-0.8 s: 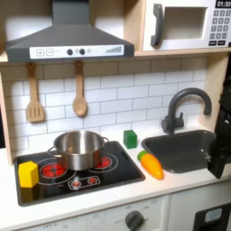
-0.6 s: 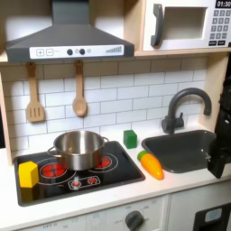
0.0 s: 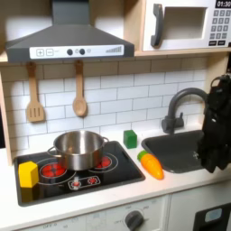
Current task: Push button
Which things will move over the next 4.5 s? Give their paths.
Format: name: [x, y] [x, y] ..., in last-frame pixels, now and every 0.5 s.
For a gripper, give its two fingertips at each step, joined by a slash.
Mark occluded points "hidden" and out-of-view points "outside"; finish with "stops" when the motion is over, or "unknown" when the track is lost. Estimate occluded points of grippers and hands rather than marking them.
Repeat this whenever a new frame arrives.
gripper: [209, 167]/[215, 165] [190, 157]/[190, 157] [166, 132]/[166, 132] [150, 107]/[150, 107] [135, 93]/[135, 93] [120, 82]/[120, 82] [107, 72]/[107, 72] [96, 63]/[96, 63] [88, 59]/[88, 59] [82, 56]/[82, 56]

